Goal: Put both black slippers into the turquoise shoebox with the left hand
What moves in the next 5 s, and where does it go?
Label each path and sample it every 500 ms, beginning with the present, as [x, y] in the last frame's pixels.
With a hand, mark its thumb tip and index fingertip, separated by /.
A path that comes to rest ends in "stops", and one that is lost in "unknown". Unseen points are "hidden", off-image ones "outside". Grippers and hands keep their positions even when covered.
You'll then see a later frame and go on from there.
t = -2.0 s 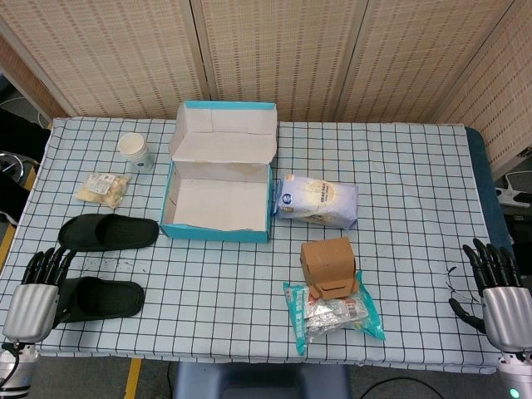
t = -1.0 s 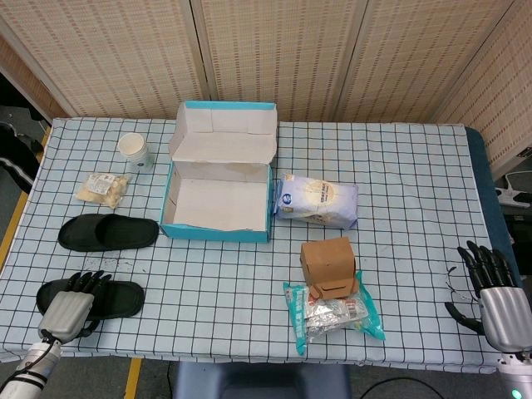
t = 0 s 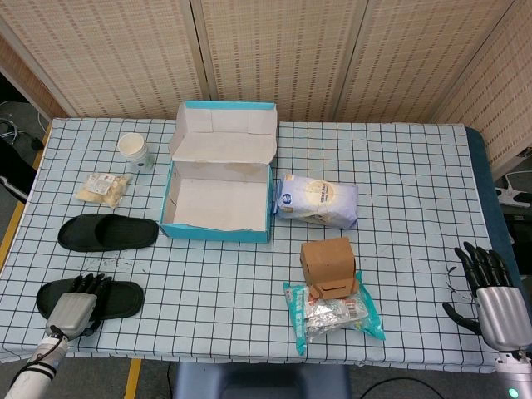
black slipper: [91, 299] [90, 299] [85, 299] [88, 279] [123, 232] [175, 190] [211, 174] [212, 185] [207, 192] [202, 200] [202, 199]
turquoise shoebox: [220, 174] [220, 174] [220, 174] [220, 174] [220, 174] [220, 174] [219, 174] [216, 176] [209, 177] [204, 177] [204, 176]
left hand: [101, 322]/[112, 278] [102, 319]/[108, 286] [99, 315]/[101, 287] [104, 299]/[106, 271] [134, 257]/[139, 227] [184, 213]/[193, 185] [219, 196]/[230, 169] [223, 204]/[232, 177] [220, 211]/[231, 185] [215, 219]/[228, 193] [216, 217]/[233, 187]

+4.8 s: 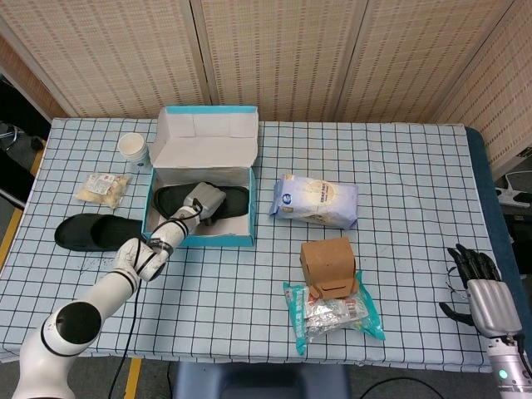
black slipper: [104, 232] [104, 232] [104, 232] [104, 232] [104, 232] [104, 232] [103, 232] [99, 232] [86, 233] [97, 229] [150, 214]
left hand: [214, 220]/[228, 195] [218, 211]/[240, 175] [190, 214]/[209, 174] [149, 225]/[163, 181] [105, 249]/[113, 205] [108, 255]/[114, 213] [110, 252]/[116, 217] [107, 249]/[111, 218] [99, 244]/[98, 217] [111, 239]/[110, 213] [158, 224]/[164, 197]
right hand: [440, 303]/[448, 248] [439, 304]/[448, 249] [439, 305]/[448, 250] [438, 307]/[446, 251] [438, 307]/[446, 252] [437, 307]/[447, 252] [438, 308]/[446, 251] [437, 308]/[446, 252] [435, 309]/[444, 253] [432, 311]/[439, 255] [431, 312]/[435, 257]

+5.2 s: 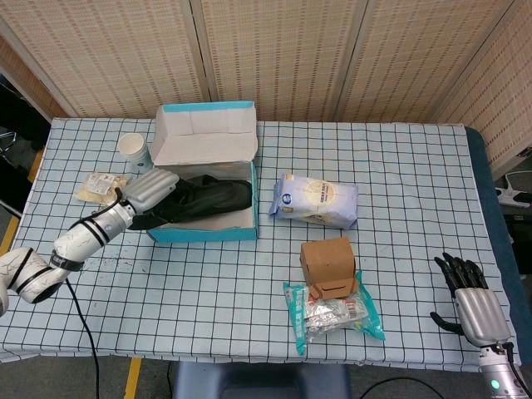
black slipper: [204, 196] [204, 196] [204, 196] [203, 196] [195, 193] [187, 191] [186, 192] [190, 193] [189, 193] [183, 192] [173, 191]
black slipper: [178, 205] [201, 208] [204, 215] [201, 216] [192, 219] [186, 222] [186, 221] [190, 219] [189, 218] [185, 218] [177, 219]
turquoise shoebox: [205, 174] [205, 174] [205, 174] [203, 173] [195, 172] [187, 172] [186, 172] [187, 172] [186, 172] [180, 171] [167, 171]
white paper cup stack: [136, 152] [136, 152] [136, 152] [136, 152] [133, 151] [124, 149] [116, 150] [112, 151] [112, 151] [111, 154] [106, 160]
left hand: [183, 215]/[193, 188] [212, 217]/[219, 192] [214, 225]/[222, 201] [212, 227]/[219, 203] [203, 230]/[210, 209] [198, 233]/[206, 212] [198, 229]/[206, 207] [201, 222]/[215, 190] [194, 224]/[211, 188] [191, 224]/[207, 191] [184, 227]/[200, 194]

